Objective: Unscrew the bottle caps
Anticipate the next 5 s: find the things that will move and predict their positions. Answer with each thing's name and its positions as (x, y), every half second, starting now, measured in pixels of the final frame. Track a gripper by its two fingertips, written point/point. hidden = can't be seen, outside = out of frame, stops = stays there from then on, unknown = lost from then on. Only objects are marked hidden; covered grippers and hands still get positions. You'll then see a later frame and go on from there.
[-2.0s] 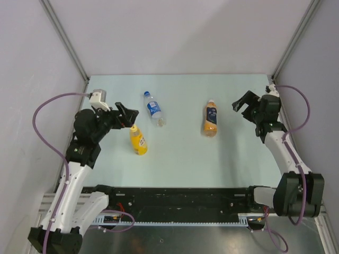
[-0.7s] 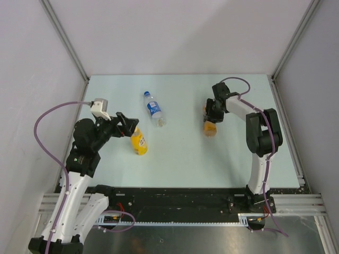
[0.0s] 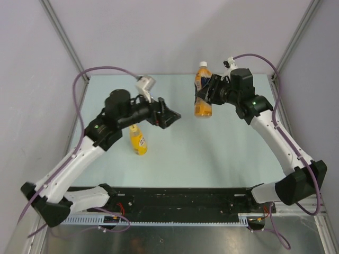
orange drink bottle with dark blue label: (203, 91) (199, 92) (199, 92) (196, 98) (188, 109) (186, 117) (185, 120) (185, 117) (186, 113) (182, 113) (171, 119)
white bottle cap with blue top: (203, 64) (199, 66) (201, 66) (199, 72) (193, 86) (192, 93) (192, 94) (195, 90) (197, 88) (194, 90) (183, 100)
robot's left gripper: (166, 107)/(181, 115) (191, 113)/(205, 118) (201, 114)/(209, 117) (190, 121)/(199, 125) (181, 132)/(189, 138) (178, 138)/(187, 144) (172, 135)/(186, 145) (170, 125)/(183, 136) (177, 130)/(185, 138) (175, 132)/(184, 141) (157, 137)/(169, 144)
robot's right gripper: (197, 94)/(204, 96) (193, 97)/(199, 99) (195, 96)/(202, 98) (196, 94)/(209, 97) (198, 89)/(210, 92) (187, 94)/(191, 95) (184, 98)/(187, 98) (191, 91)/(194, 90) (192, 89)/(195, 88) (188, 90)/(199, 87) (193, 91)/(205, 92)

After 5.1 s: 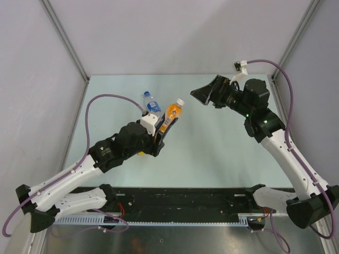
orange drink bottle with dark blue label: (168, 120) (165, 110) (165, 108) (166, 110) (167, 111) (167, 111) (167, 111) (169, 112) (181, 121) (187, 136) (184, 137)
white bottle cap with blue top: (180, 102) (175, 92) (176, 93) (176, 95) (177, 95) (177, 95) (177, 94) (180, 93) (190, 97) (196, 110) (191, 111)
robot's left gripper: (151, 136)/(164, 144) (143, 128)/(158, 135) (140, 126)/(155, 134) (140, 127)/(154, 135) (141, 128)/(155, 136) (141, 128)/(156, 136) (142, 129)/(156, 135) (149, 130)/(163, 137) (170, 134)/(180, 145) (186, 154)/(188, 169) (187, 158)/(187, 173)
robot's right gripper: (192, 92)/(204, 94) (186, 92)/(197, 96) (181, 91)/(191, 95) (175, 90)/(182, 94) (173, 91)/(180, 94) (175, 91)/(178, 93) (174, 90)/(177, 91) (176, 89)/(179, 89) (188, 90)/(189, 88) (194, 111)/(192, 105) (196, 118)/(194, 112)

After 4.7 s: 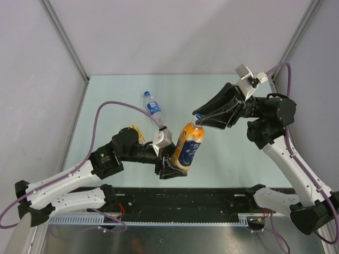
orange drink bottle with dark blue label: (188, 144) (180, 131) (173, 117) (171, 107) (174, 106) (172, 105) (172, 107) (175, 112) (179, 120) (180, 125) (180, 130)
white bottle cap with blue top: (198, 118) (185, 105) (177, 93) (176, 86) (180, 88) (178, 88) (178, 89) (182, 93) (187, 97) (185, 100) (184, 103)
robot's left gripper: (187, 159)/(187, 174) (184, 147)/(187, 163) (170, 130)/(179, 141) (160, 127)/(173, 134) (158, 126)/(172, 133) (154, 126)/(168, 132) (154, 127)/(168, 133) (160, 132)/(173, 140) (176, 140)/(184, 151) (189, 162)/(187, 176) (187, 155)/(187, 169)
robot's right gripper: (195, 118)/(193, 112) (195, 119)/(192, 102) (198, 107)/(200, 90) (192, 85)/(199, 82) (173, 77)/(187, 78) (175, 83)/(181, 84) (174, 85)/(179, 85) (179, 90)/(181, 90) (186, 96)/(186, 93) (188, 118)/(185, 111) (190, 120)/(186, 107)

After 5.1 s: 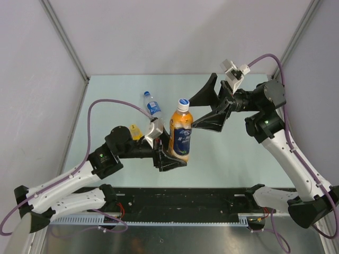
orange drink bottle with dark blue label: (181, 132) (173, 121) (160, 110) (163, 105) (170, 106) (177, 107) (179, 108) (181, 114) (184, 125) (185, 139) (184, 151)
white bottle cap with blue top: (183, 104) (174, 94) (160, 86) (166, 86) (175, 87) (183, 88) (185, 90) (187, 93) (191, 101) (194, 109) (201, 109)
robot's left gripper: (186, 149)/(187, 163) (175, 137)/(182, 148) (159, 128)/(171, 135) (156, 126)/(170, 132) (157, 124)/(172, 129) (163, 125)/(177, 131) (164, 126)/(178, 132) (169, 130)/(182, 137) (182, 142)/(188, 155) (185, 152)/(186, 166) (186, 164)/(182, 179)
robot's right gripper: (191, 123)/(185, 103) (193, 108)/(194, 92) (193, 89)/(204, 82) (182, 89)/(195, 87) (176, 91)/(189, 87) (178, 88)/(188, 86) (184, 86)/(186, 86) (185, 89)/(188, 87) (188, 100)/(188, 97) (192, 113)/(190, 107) (198, 112)/(196, 105)

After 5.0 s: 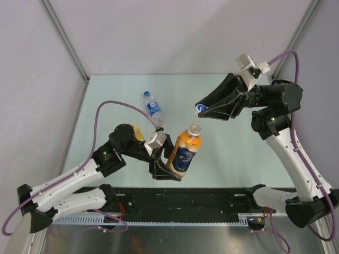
orange drink bottle with dark blue label: (184, 151) (183, 148) (179, 132) (178, 121) (175, 120) (180, 122) (186, 125) (188, 127) (190, 129) (195, 129) (204, 119)
white bottle cap with blue top: (201, 109) (203, 91) (205, 83) hidden (221, 130) stops
robot's left gripper: (186, 164)/(181, 179) (187, 163)/(181, 178) (180, 141)/(183, 155) (178, 135)/(185, 147) (177, 135)/(183, 147) (178, 137)/(185, 148) (184, 143)/(190, 153) (186, 144)/(191, 155) (184, 142)/(191, 156) (177, 134)/(187, 150) (176, 135)/(187, 150)
robot's right gripper: (198, 112)/(196, 105) (200, 96)/(200, 90) (202, 94)/(206, 92) (212, 129)/(216, 130) (209, 129)/(223, 132) (203, 115)/(215, 110) (201, 107)/(206, 97) (192, 105)/(193, 101) (192, 105)/(193, 102) (196, 107)/(199, 104) (205, 97)/(210, 95)

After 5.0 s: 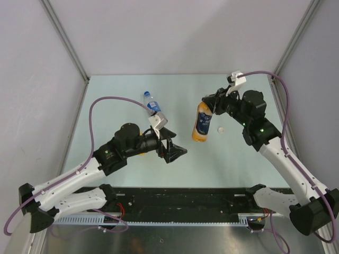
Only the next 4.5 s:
orange drink bottle with dark blue label: (203, 119) (220, 115) (227, 116) (234, 112) (236, 113) (237, 113) stops
robot's left gripper: (176, 135)/(187, 150) (177, 137)/(188, 151) (179, 138)/(190, 153) (180, 139)/(190, 154) (180, 139)/(190, 154) (180, 139)/(190, 154) (177, 136)/(188, 151) (163, 128)/(177, 141) (124, 120)/(146, 125) (120, 125)/(141, 127)
robot's right gripper: (205, 98)/(209, 96) (224, 97)/(229, 96) (233, 102)/(238, 101) (240, 98)/(245, 97) (241, 100)/(247, 100) (240, 99)/(254, 101) (241, 94)/(261, 95) (214, 97)/(234, 90) (193, 112)/(210, 104) (193, 117)/(209, 112)

